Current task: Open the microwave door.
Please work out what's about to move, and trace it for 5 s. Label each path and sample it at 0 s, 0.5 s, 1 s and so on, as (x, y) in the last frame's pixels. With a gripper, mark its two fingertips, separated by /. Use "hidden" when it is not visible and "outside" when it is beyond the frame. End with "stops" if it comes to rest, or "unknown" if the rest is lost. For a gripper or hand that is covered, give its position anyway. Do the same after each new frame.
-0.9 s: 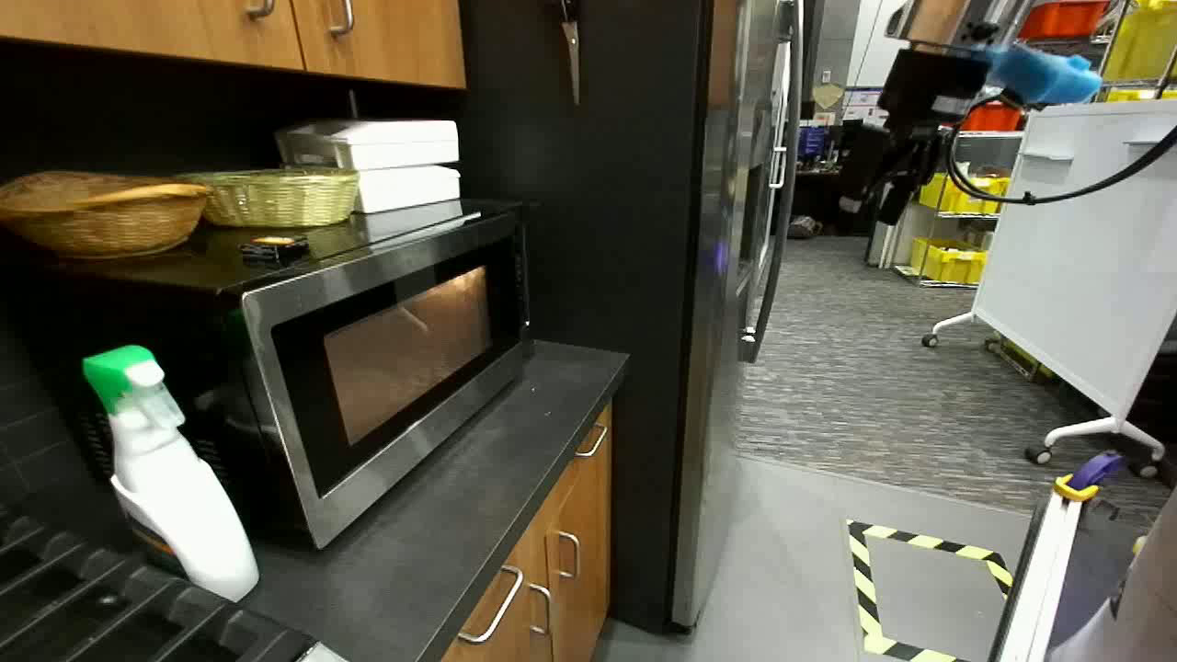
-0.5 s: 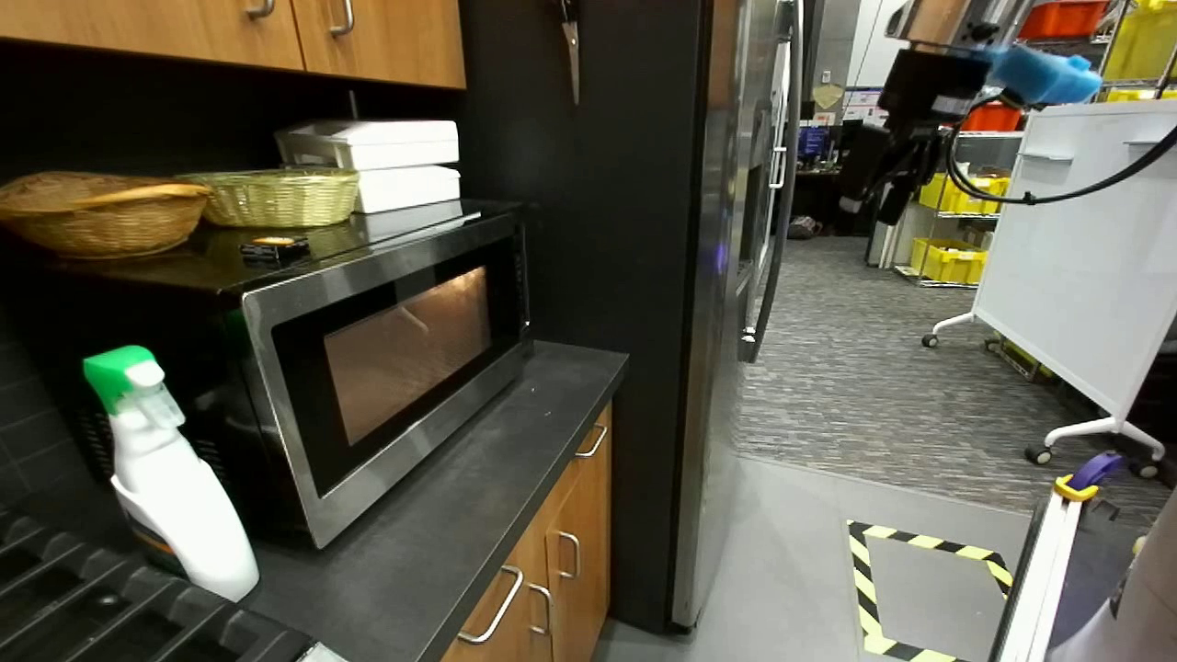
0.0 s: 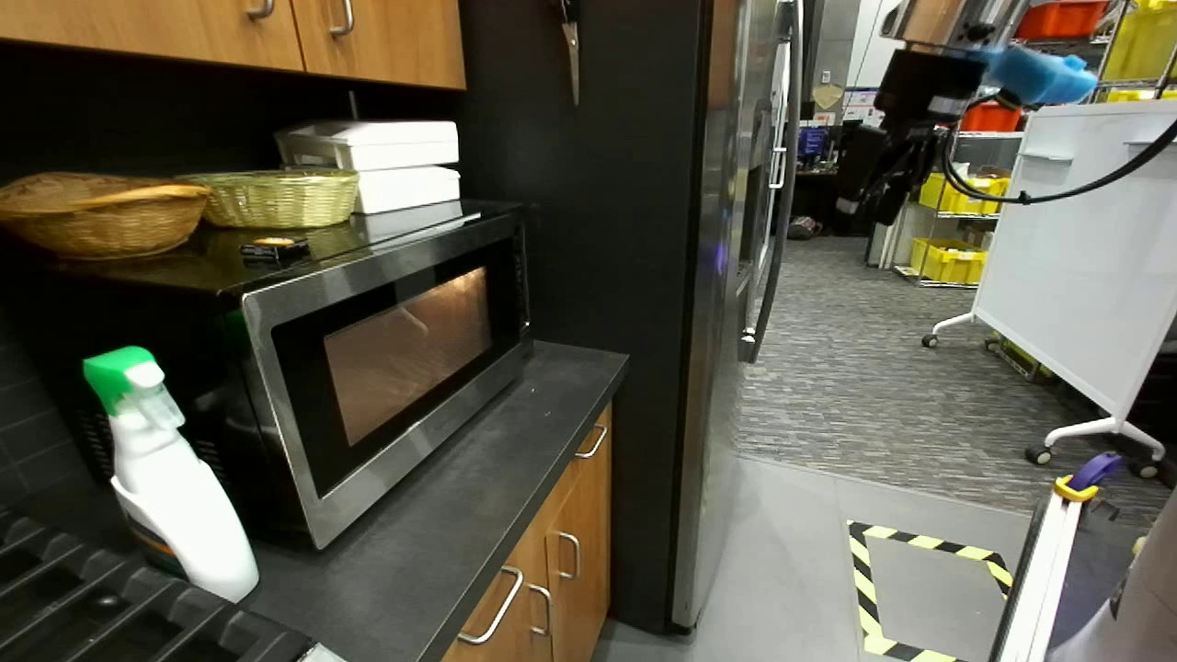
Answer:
black two-finger robot gripper: (844, 210)/(883, 222) (817, 215)/(857, 228) (735, 225)/(781, 227) (651, 235)/(702, 227) (567, 238)/(624, 224) (495, 227)/(559, 216) (452, 222)/(517, 212) (436, 211)/(503, 207) (444, 212)/(512, 211) (451, 220)/(519, 219) (451, 229)/(516, 226)

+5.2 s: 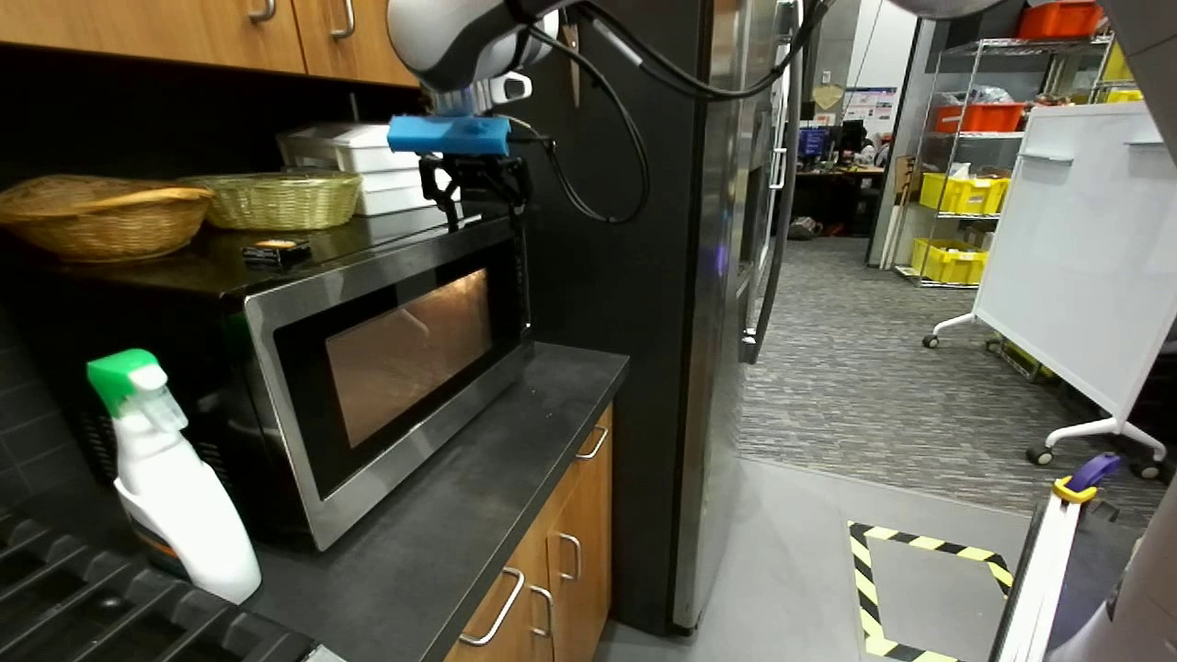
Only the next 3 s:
stainless steel microwave door: (395, 359) (399, 360) (407, 364) (425, 371) (454, 386) (483, 412) (498, 436)
black two-finger robot gripper: (452, 232)/(517, 228) (459, 233)/(524, 233) (480, 230)/(545, 225) (525, 232)/(596, 222) (590, 259)/(676, 246) (683, 294)/(779, 277) (771, 296)/(848, 270)

